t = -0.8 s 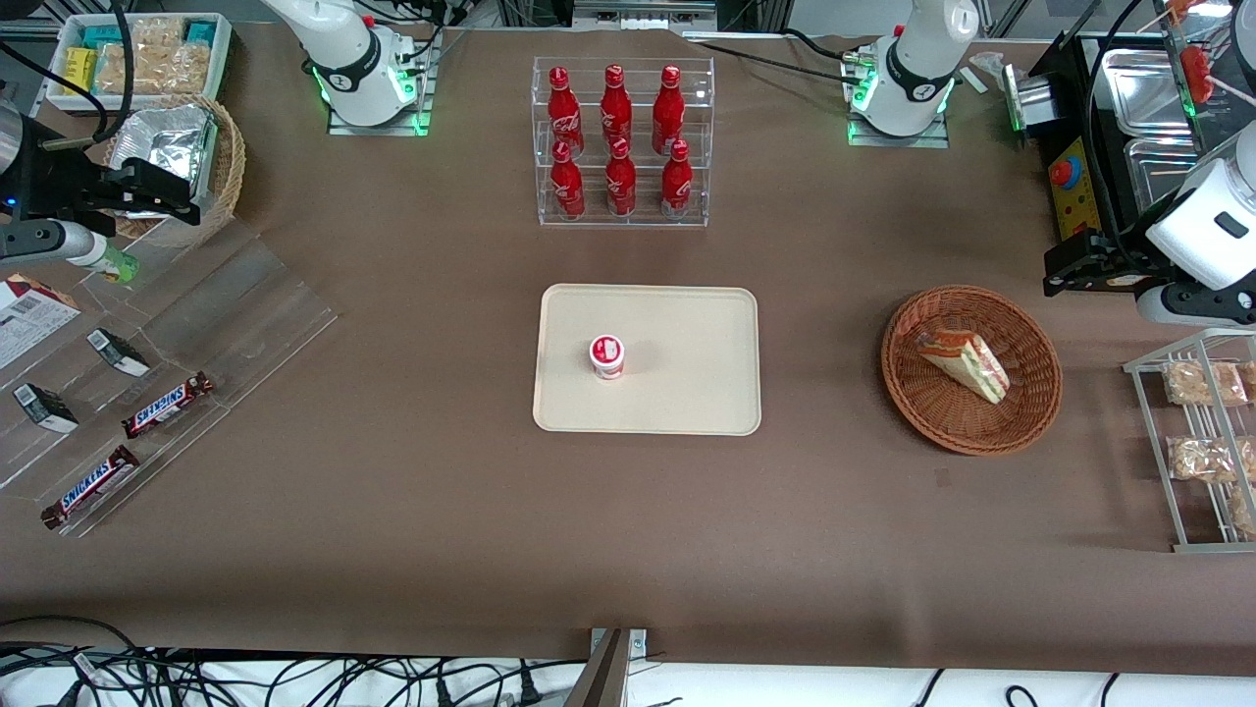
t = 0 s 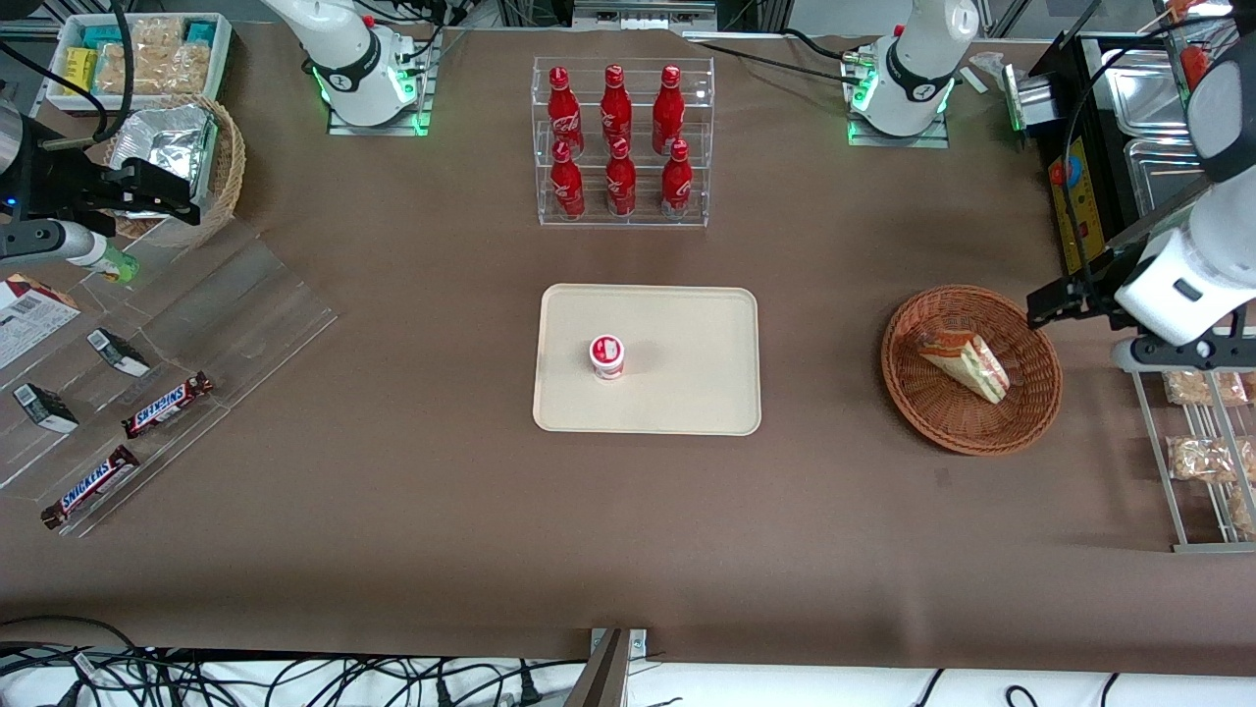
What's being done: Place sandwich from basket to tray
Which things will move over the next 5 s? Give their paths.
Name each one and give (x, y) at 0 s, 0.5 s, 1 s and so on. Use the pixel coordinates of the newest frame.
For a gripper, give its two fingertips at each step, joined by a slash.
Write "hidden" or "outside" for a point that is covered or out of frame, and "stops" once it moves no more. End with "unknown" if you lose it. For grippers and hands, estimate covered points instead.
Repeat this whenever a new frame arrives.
wrapped triangular sandwich: (967, 363) (967, 363) (967, 363) (967, 363) (967, 363) (968, 364) (977, 366) (982, 362) (972, 350) (851, 329) (766, 333)
gripper: (1034, 323)/(1110, 323) (1000, 359)/(1062, 339) (973, 368)/(1020, 337) (948, 368)/(990, 336) (946, 372)/(987, 341) (951, 370)/(978, 349) (960, 366)/(973, 356) (993, 354)/(1003, 349) (972, 340)/(984, 337) (845, 305)/(858, 307) (755, 301)/(767, 304)

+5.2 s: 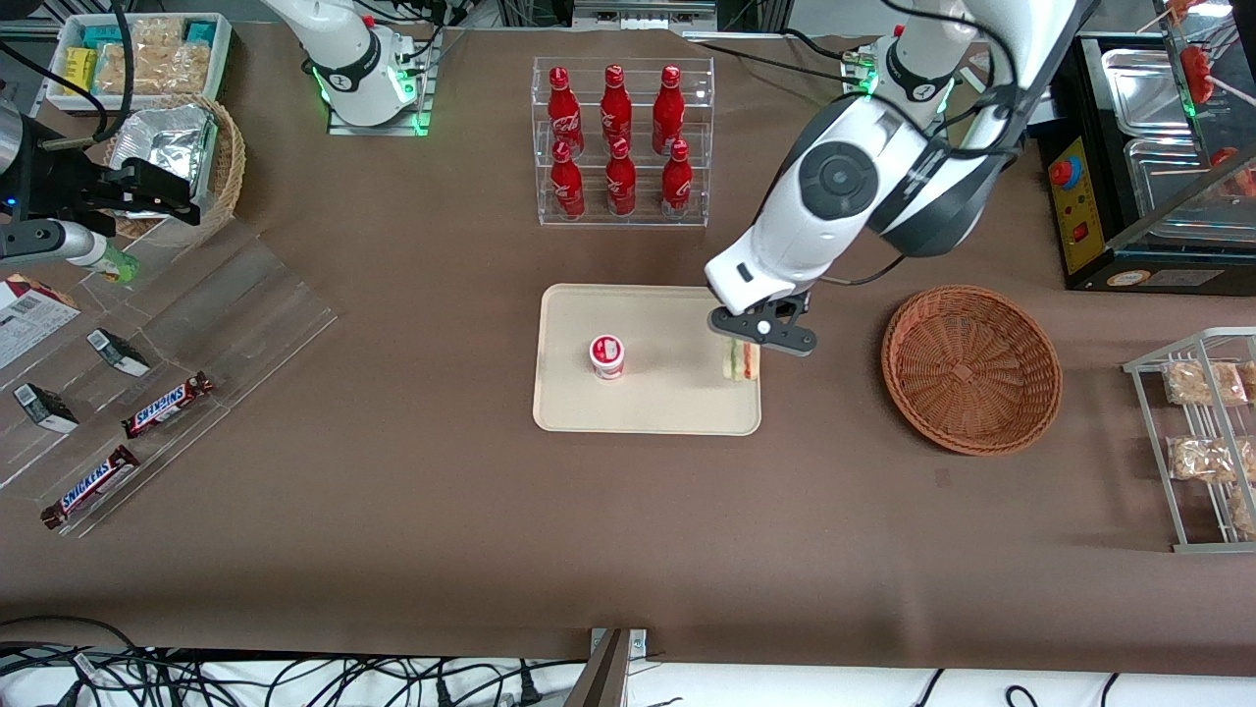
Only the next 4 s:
wrapped triangular sandwich: (742, 340) (717, 353) (708, 355) stops
gripper: (735, 314)/(746, 317) (708, 336)/(718, 338) (702, 339)/(711, 341) (686, 339)/(722, 346) (717, 367)/(779, 364) (827, 355)/(897, 336) (903, 327)/(975, 301) (1030, 311)/(1107, 299) (1068, 284)/(1152, 290)

